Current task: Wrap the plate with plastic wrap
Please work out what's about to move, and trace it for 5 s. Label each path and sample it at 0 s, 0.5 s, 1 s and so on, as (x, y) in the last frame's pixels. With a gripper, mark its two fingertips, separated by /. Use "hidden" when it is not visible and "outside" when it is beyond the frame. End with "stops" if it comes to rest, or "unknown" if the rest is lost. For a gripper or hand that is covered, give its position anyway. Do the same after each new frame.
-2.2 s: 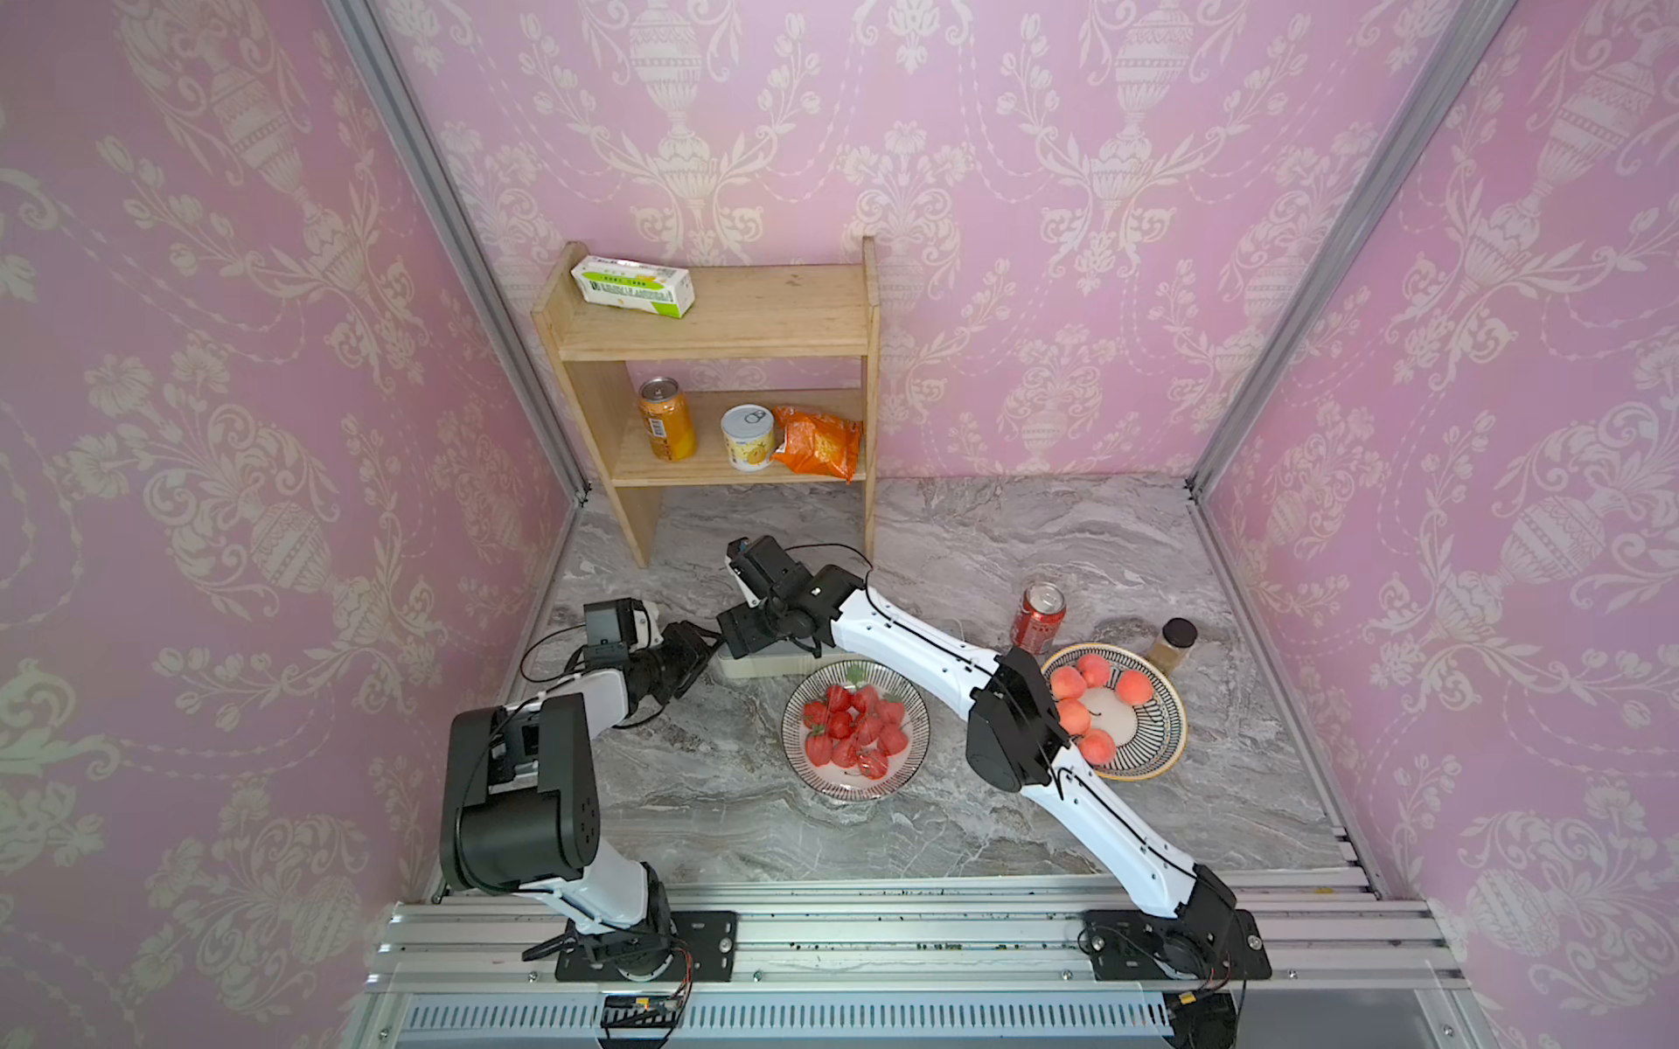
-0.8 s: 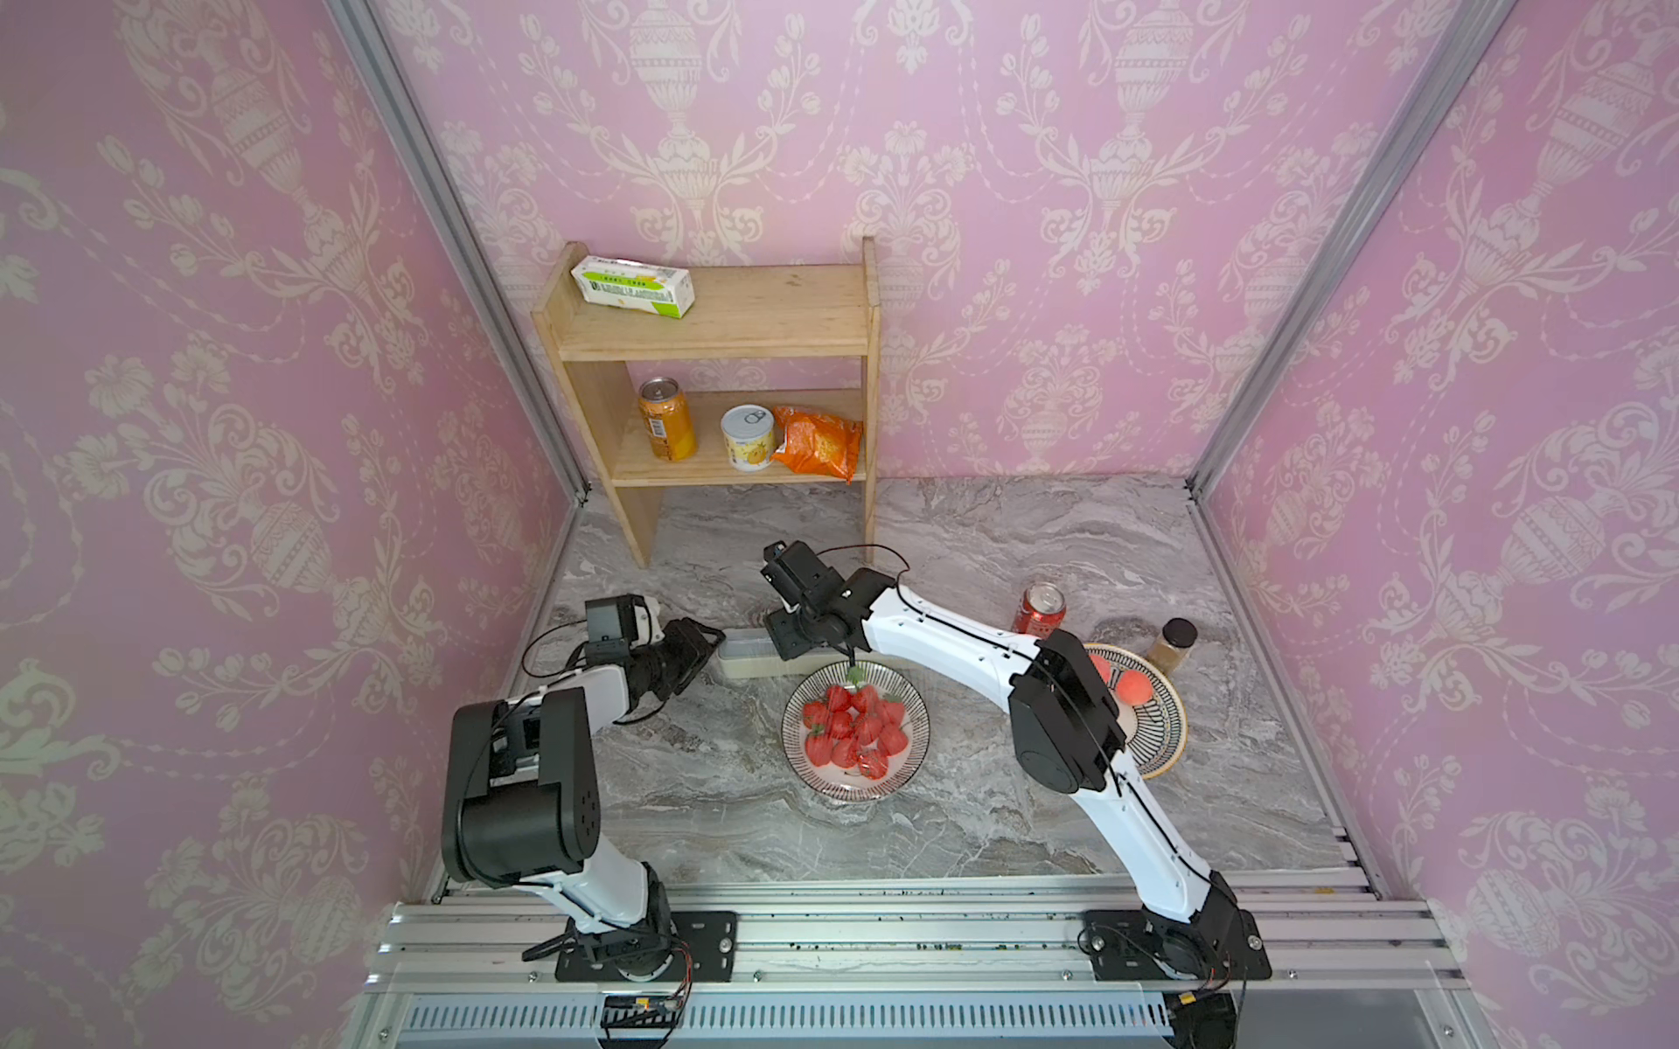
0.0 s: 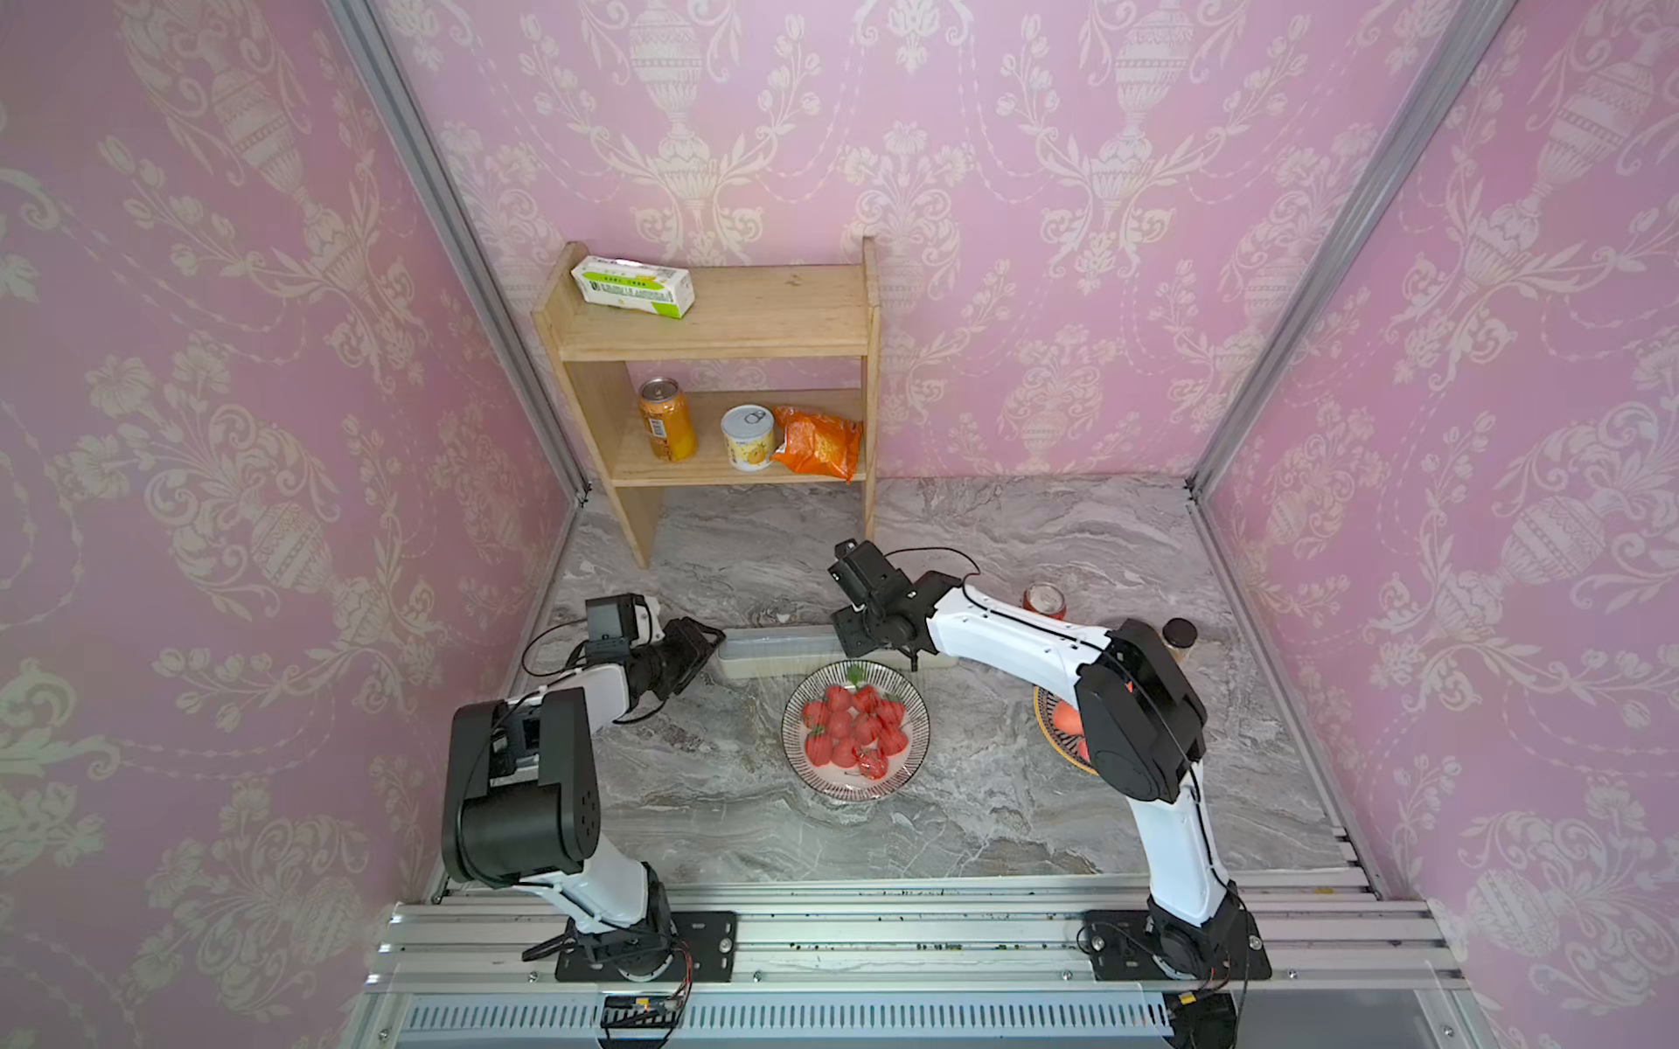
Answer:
long plastic wrap dispenser: (837, 648) (837, 644) (837, 640) (839, 640) (839, 637) (839, 632) (841, 620) stops
robot's left gripper: (704, 659)/(722, 636) (704, 659)/(722, 637) (704, 659)/(722, 637) (702, 662)/(722, 636) (685, 675)/(716, 638) (730, 683)/(750, 642) (729, 645)/(749, 607) (752, 641)/(781, 611) (789, 664)/(817, 634) (800, 687)/(827, 654) (810, 689)/(836, 656)
robot's right gripper: (847, 627)/(885, 610) (896, 618)/(937, 604) (933, 610)/(976, 599) (936, 594)/(994, 585) (916, 648)/(972, 654) (887, 623)/(938, 635) (891, 586)/(941, 599) (874, 624)/(921, 625) (851, 635)/(897, 635) (857, 660)/(903, 661) (864, 679)/(909, 687)

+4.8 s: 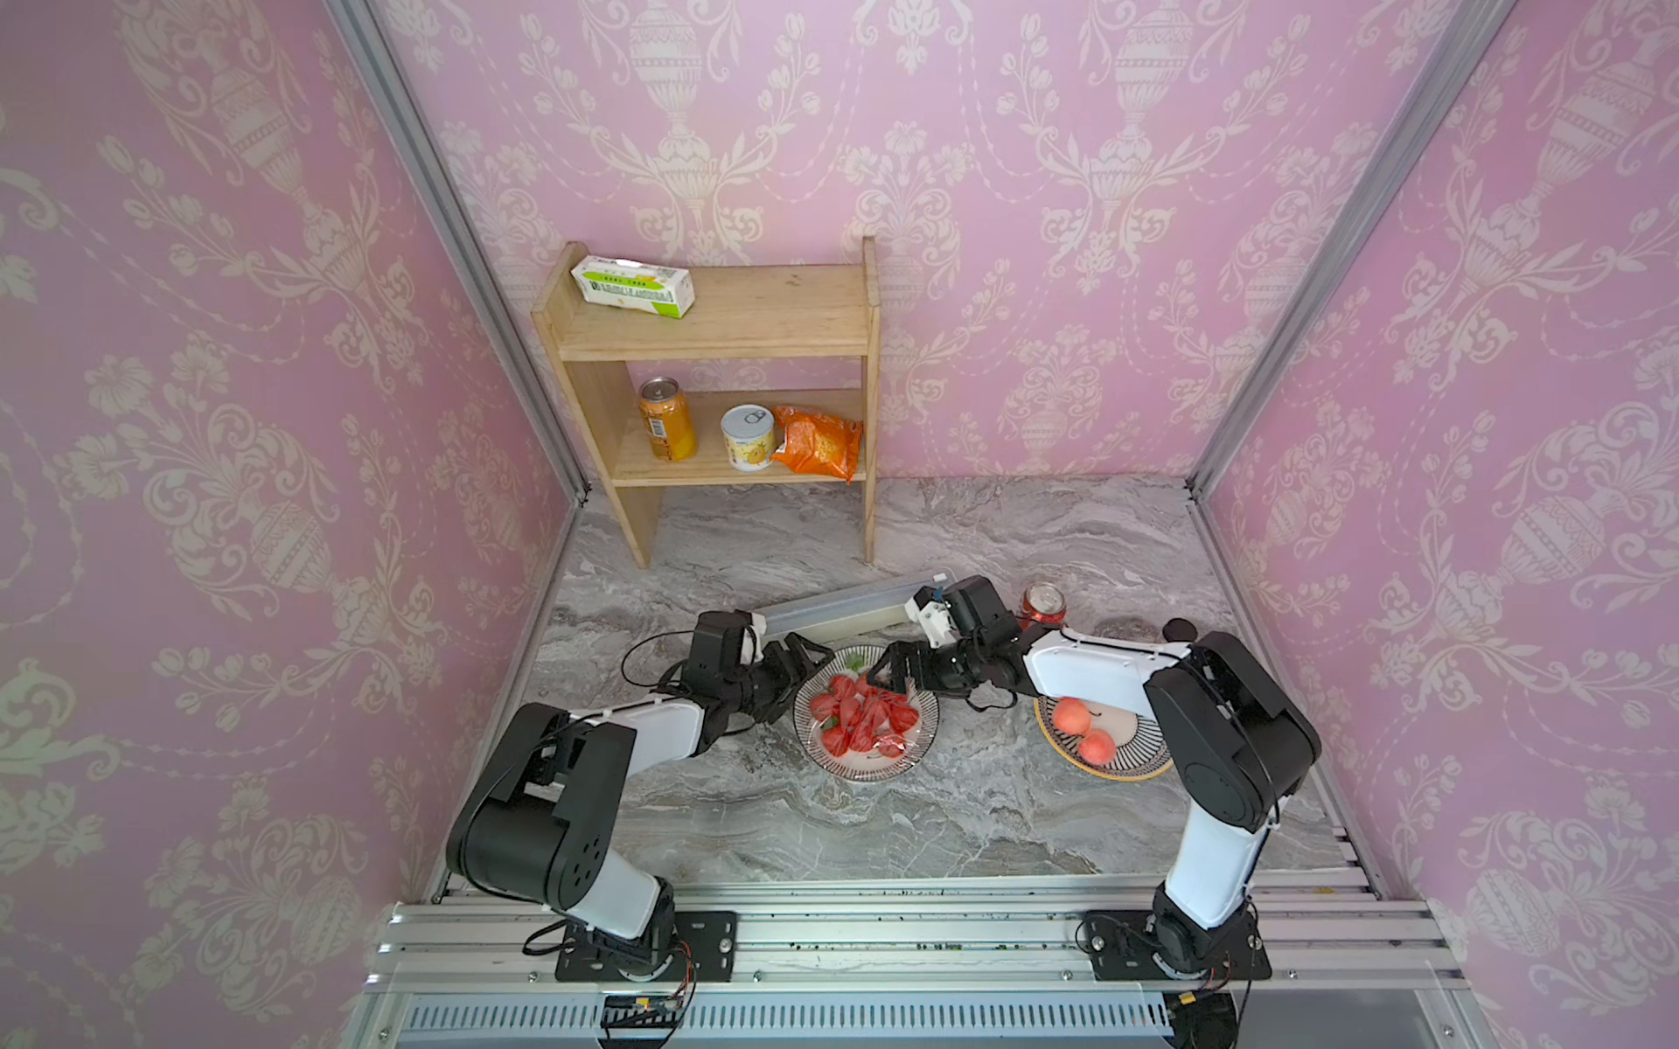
robot's left gripper: (807, 687)/(833, 654) (798, 691)/(830, 660) (778, 691)/(812, 659) (781, 711)/(815, 677) (787, 711)/(821, 677) (797, 715)/(830, 680) (800, 714)/(834, 680) (764, 687)/(802, 654) (772, 749)/(803, 709) (783, 755)/(812, 713) (785, 755)/(813, 714)
robot's right gripper: (867, 677)/(912, 683) (883, 670)/(931, 676) (869, 649)/(918, 647) (876, 675)/(926, 674) (877, 685)/(927, 686) (871, 687)/(921, 689) (863, 702)/(915, 709) (869, 673)/(920, 661) (803, 656)/(836, 633) (792, 669)/(823, 646) (803, 673)/(833, 651)

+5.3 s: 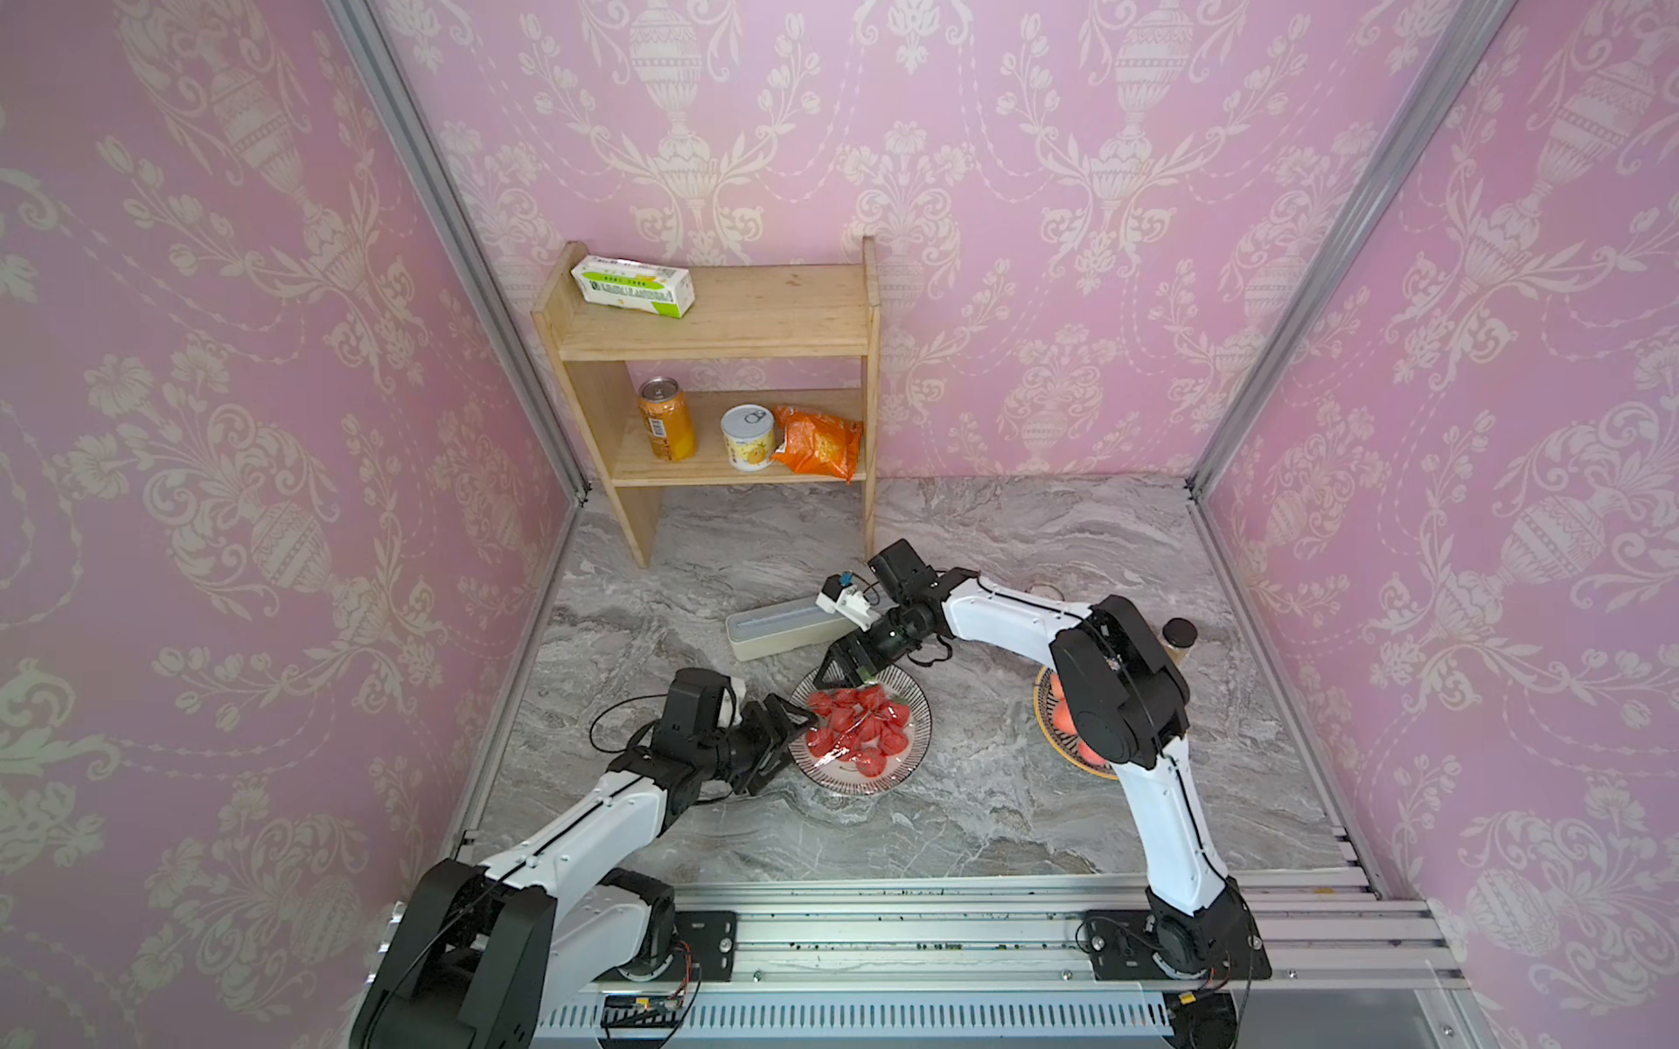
glass plate of strawberries: (858, 729) (858, 726) (858, 729) (856, 732) (850, 733) (797, 741) (745, 752) stops
patterned plate of peaches: (1110, 711) (1110, 711) (1110, 711) (1110, 711) (1110, 711) (1110, 711) (1110, 711) (1110, 711) (1110, 711) (1110, 711) (1068, 717)
robot's left gripper: (791, 756)/(817, 719) (797, 756)/(821, 720) (803, 757)/(827, 721) (778, 740)/(814, 700) (703, 657)/(758, 627) (698, 638)/(756, 611) (698, 634)/(755, 609) (751, 639)/(802, 619) (769, 640)/(819, 621) stops
robot's right gripper: (816, 683)/(847, 664) (837, 652)/(871, 635) (854, 698)/(893, 688) (877, 679)/(924, 676) (879, 718)/(929, 720) (815, 729)/(866, 728) (761, 752)/(813, 744) (954, 676)/(1013, 678) (1154, 703)/(1203, 735) (1155, 740)/(1184, 768) (1150, 734)/(1155, 740)

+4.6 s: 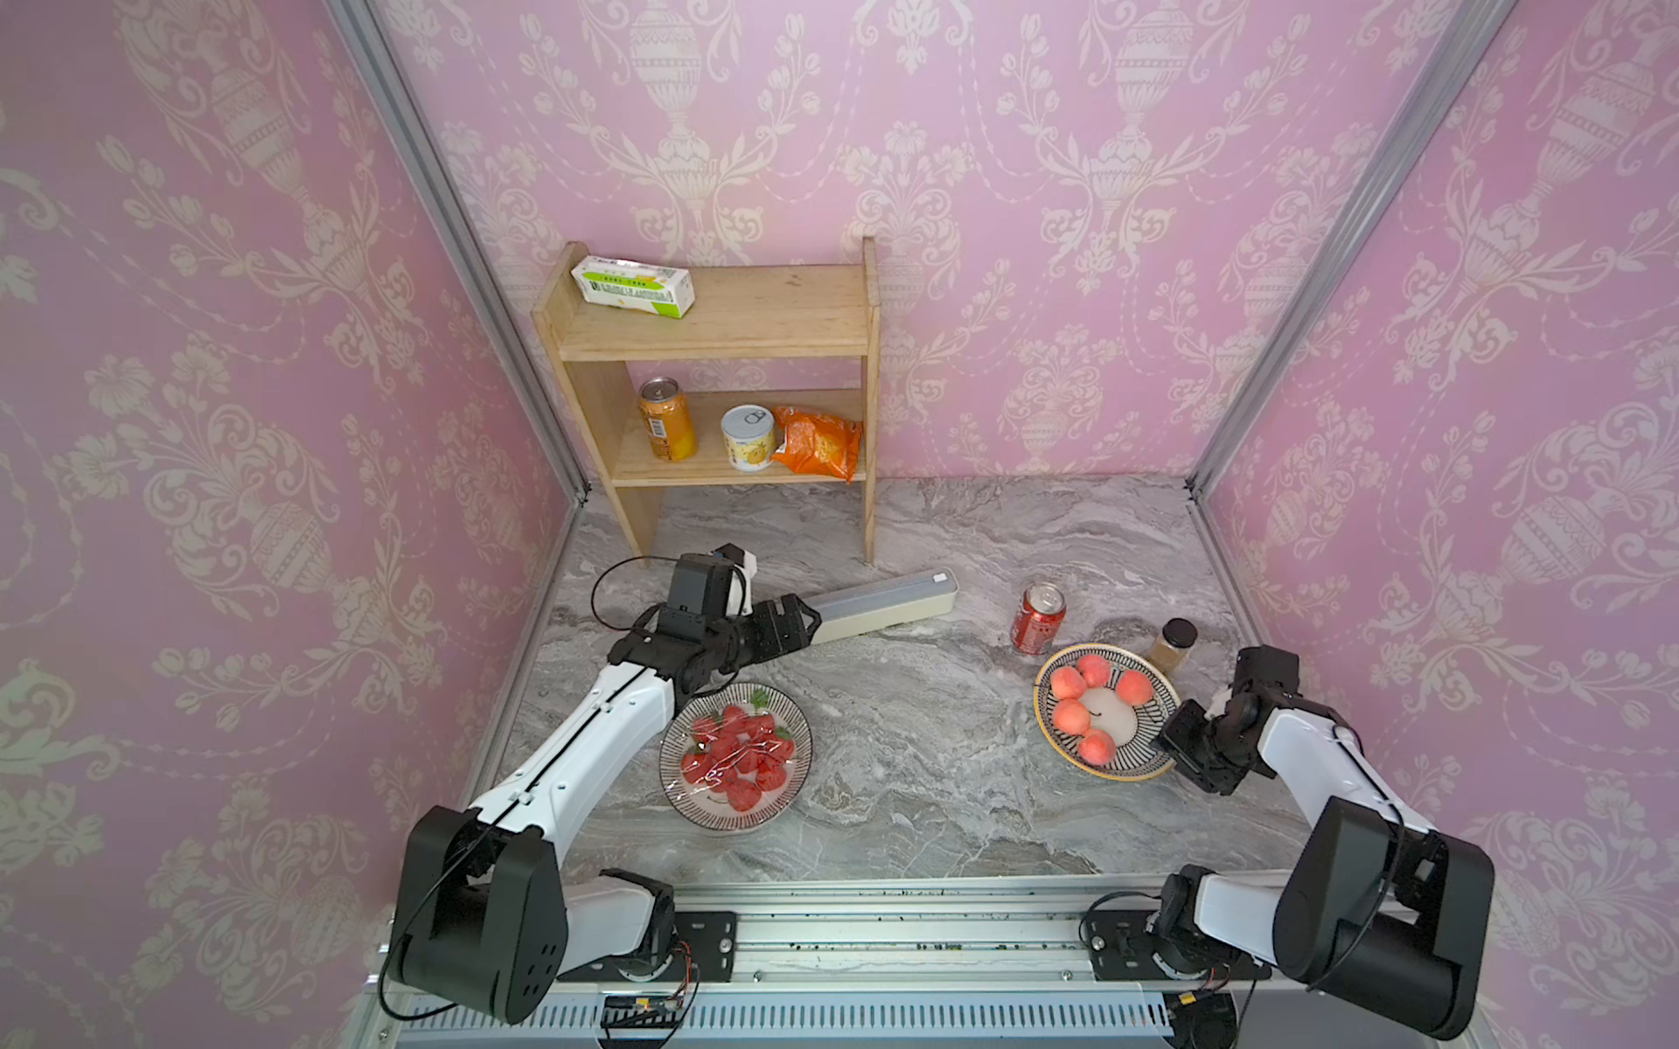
long plastic wrap dispenser: (839, 614) (839, 614) (839, 614) (839, 614) (839, 614) (839, 614) (842, 614) (849, 619) (857, 631) (861, 635) (871, 639)
patterned plate of peaches: (1110, 711) (1057, 719) (1005, 726) (952, 734) (916, 716) stops
robot's left gripper: (769, 637)/(819, 619) (767, 634)/(819, 616) (762, 633)/(815, 616) (732, 623)/(783, 599) (705, 618)/(755, 589) (701, 634)/(744, 596) (723, 630)/(759, 591) (749, 615)/(786, 578) (737, 623)/(782, 591) (746, 642)/(793, 609) (777, 631)/(822, 599)
robot's right gripper: (1154, 742)/(1177, 765) (1150, 735)/(1155, 740) (1123, 740)/(1126, 744) (1014, 750)/(1017, 752) (948, 724)/(963, 732) (914, 607)/(973, 615) (907, 573)/(963, 583) (909, 573)/(961, 586) (917, 590)/(969, 602) (917, 585)/(970, 597) (931, 597)/(983, 609)

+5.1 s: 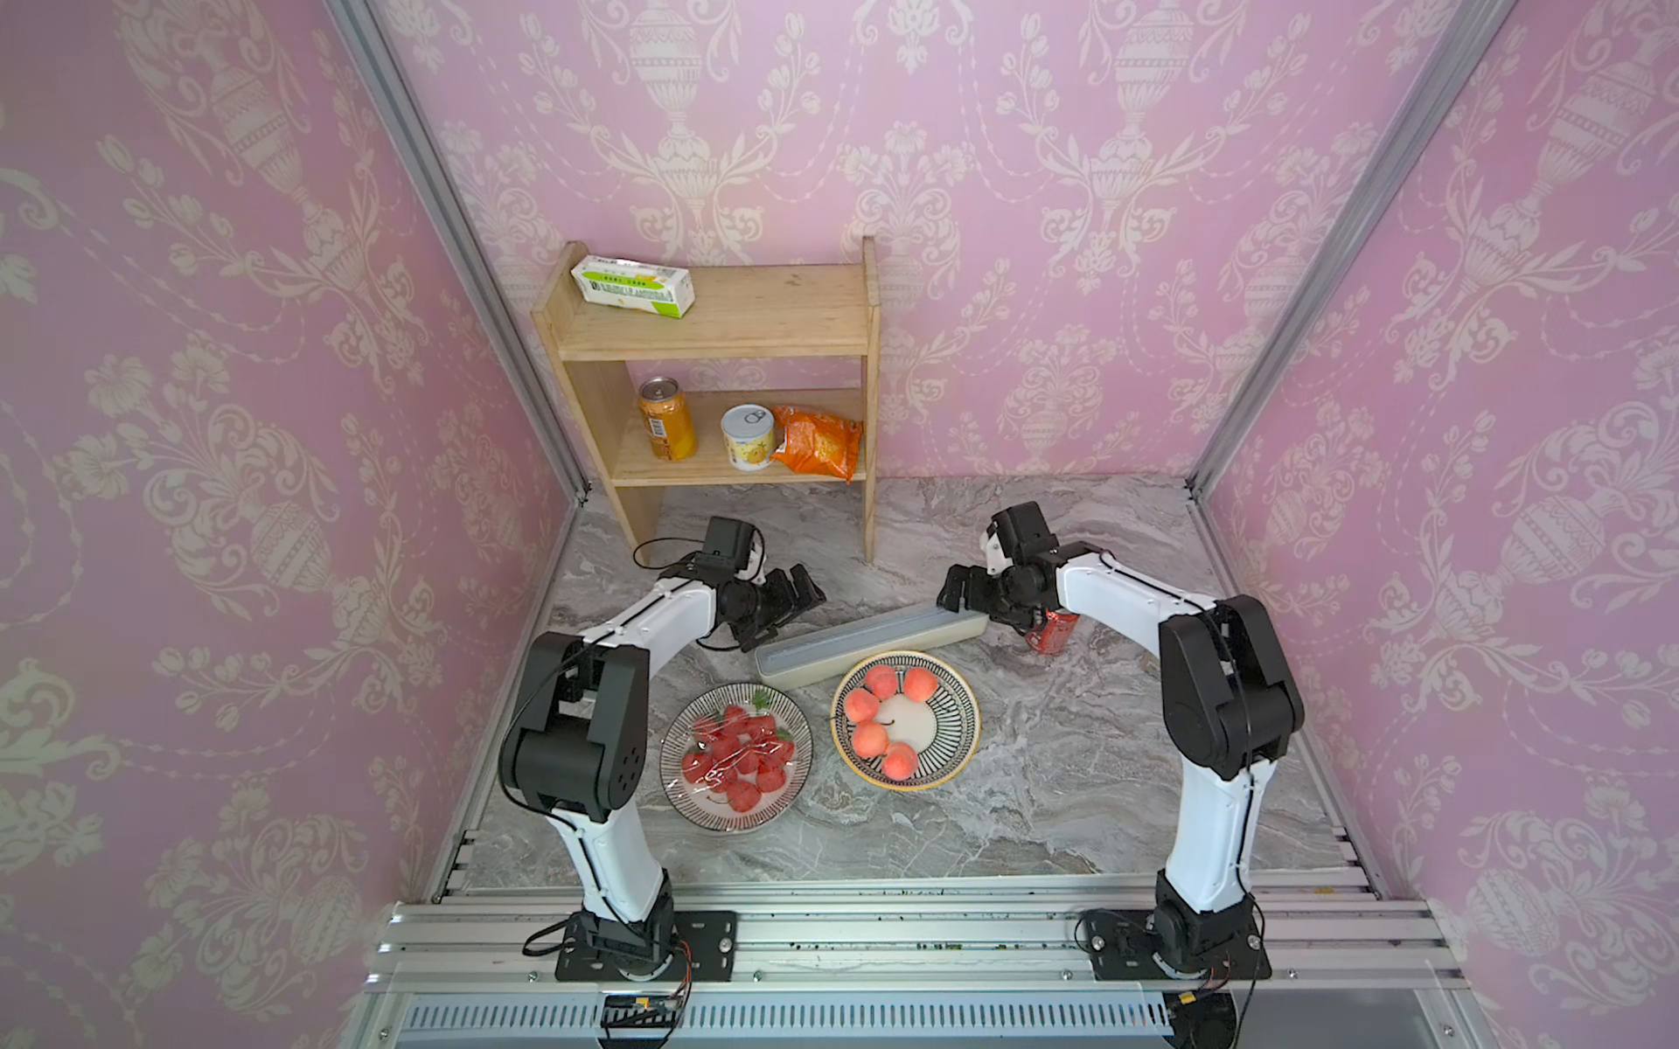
red soda can: (1055, 622) (1094, 624) stops
robot's left gripper: (777, 629)/(823, 597) (743, 625)/(791, 593) (780, 641)/(824, 607) (799, 620)/(840, 585) (743, 598)/(798, 578) (770, 602)/(810, 601) (792, 626)/(830, 611) (803, 630)/(838, 614) (818, 642)/(850, 626) (804, 635)/(841, 620) (803, 642)/(841, 627)
robot's right gripper: (940, 600)/(992, 613) (984, 596)/(1037, 613) (972, 602)/(1022, 618) (968, 611)/(1020, 628) (973, 582)/(1025, 586) (974, 559)/(1012, 541) (973, 576)/(1011, 560) stops

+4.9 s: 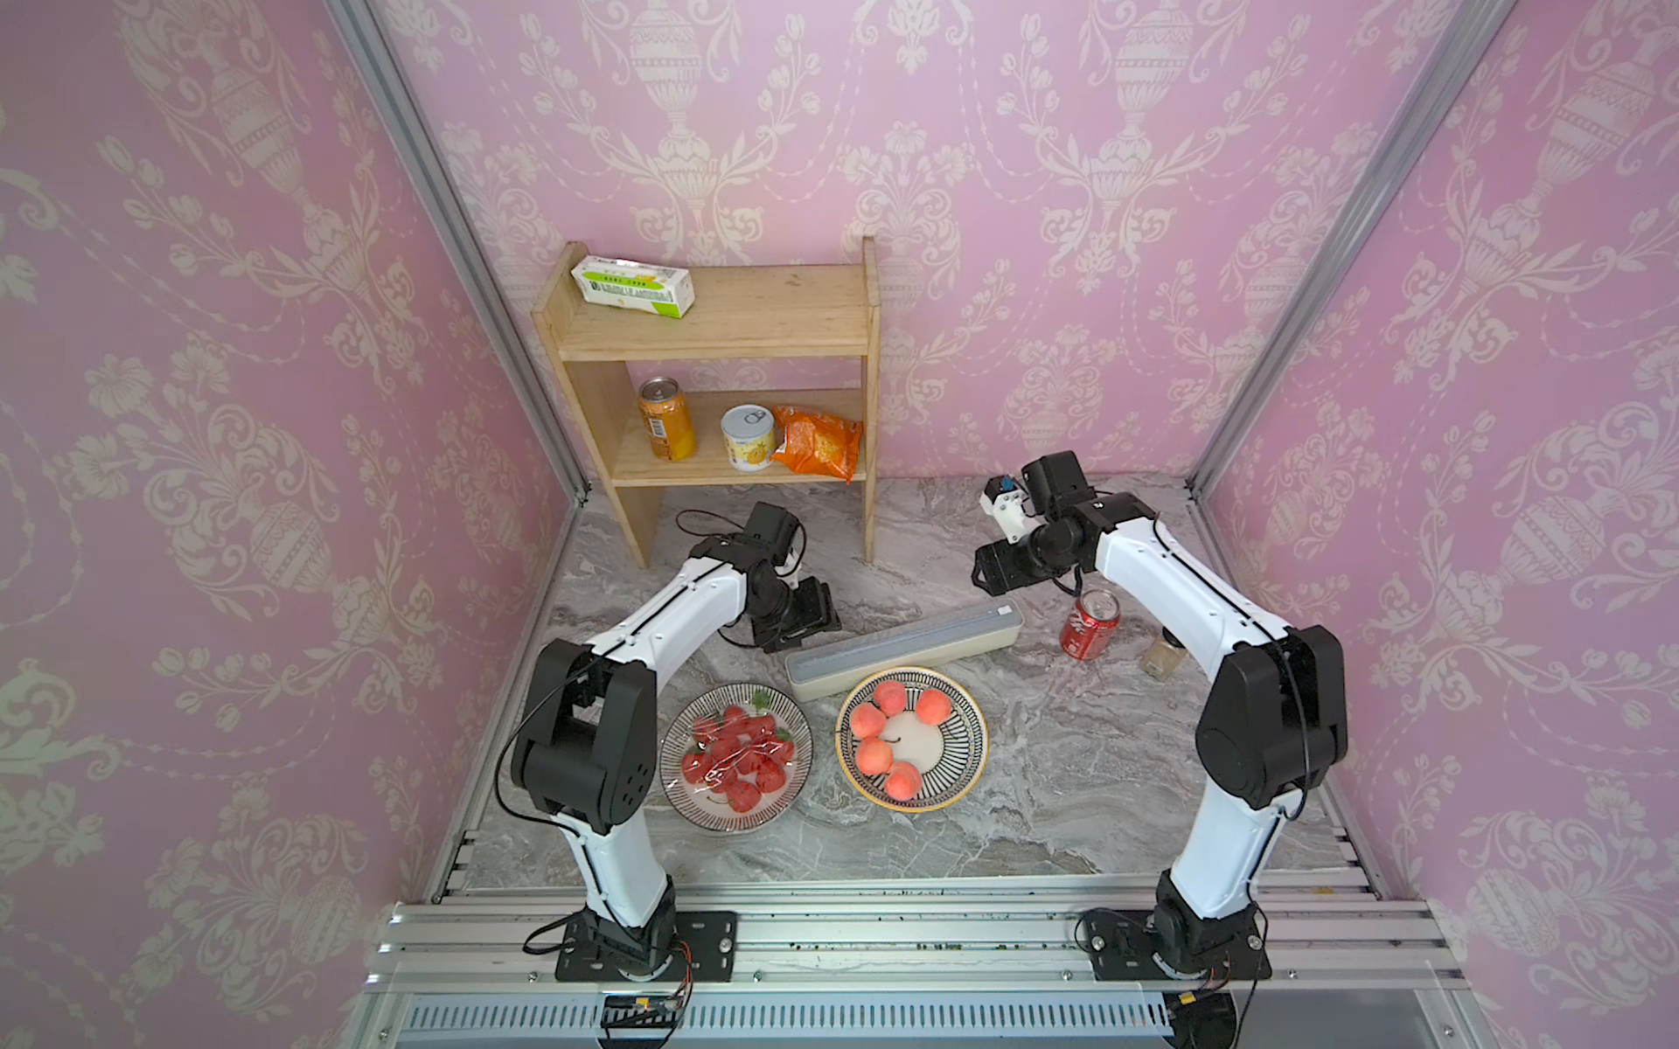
robot's left gripper: (802, 641)/(840, 626) (804, 649)/(841, 634) (808, 654)/(844, 639) (841, 639)/(873, 622) (824, 606)/(863, 600) (813, 633)/(831, 651) (818, 637)/(834, 654) (828, 636)/(842, 650) (836, 639)/(842, 644) (839, 628)/(840, 629) (837, 610)/(837, 611)
robot's right gripper: (973, 579)/(1013, 566) (973, 580)/(1014, 568) (974, 580)/(1015, 567) (976, 578)/(1017, 565) (982, 572)/(1023, 560) (1001, 563)/(1044, 548) (1002, 565)/(1046, 550) (1002, 574)/(1045, 558) (1001, 573)/(1044, 558) (955, 593)/(983, 558) (896, 613)/(906, 583)

